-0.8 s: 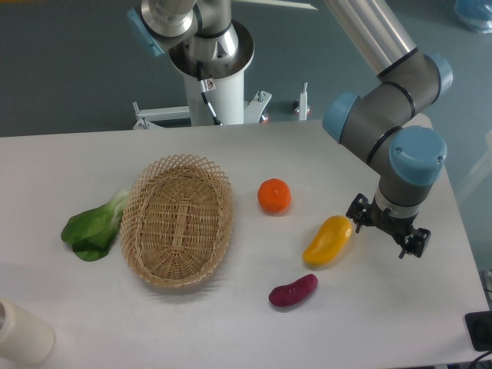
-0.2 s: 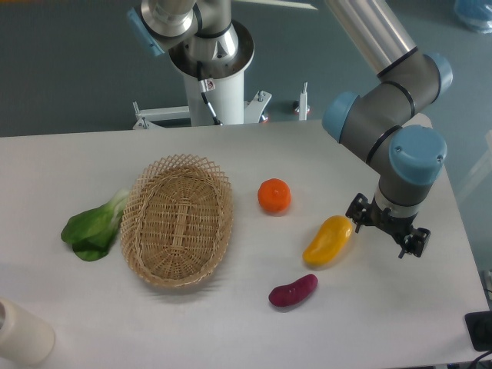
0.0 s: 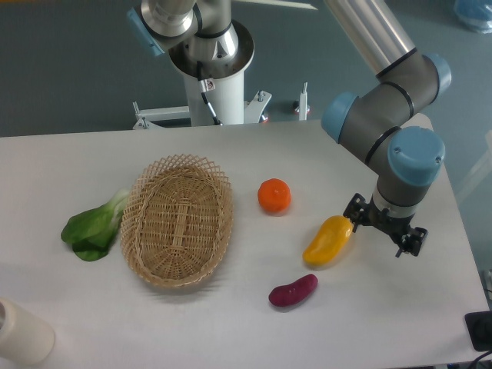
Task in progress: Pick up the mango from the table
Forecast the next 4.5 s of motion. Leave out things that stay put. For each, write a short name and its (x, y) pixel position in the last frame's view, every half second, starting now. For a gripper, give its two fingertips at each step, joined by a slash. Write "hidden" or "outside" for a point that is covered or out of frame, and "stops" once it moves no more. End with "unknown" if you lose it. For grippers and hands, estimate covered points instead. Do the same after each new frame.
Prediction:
yellow mango: (328, 241) (328, 241) (328, 241) (328, 241) (328, 241) (328, 241) (340, 236) (362, 233) (387, 235) (396, 232)
gripper: (398, 253)/(358, 230) (374, 254)/(335, 232) (346, 260)/(311, 236) (340, 262)/(306, 238) (341, 260)/(308, 236) (333, 251)/(319, 241) (340, 249)/(328, 241) (368, 242)/(355, 233) (395, 247)/(380, 239) (401, 243)/(385, 234)

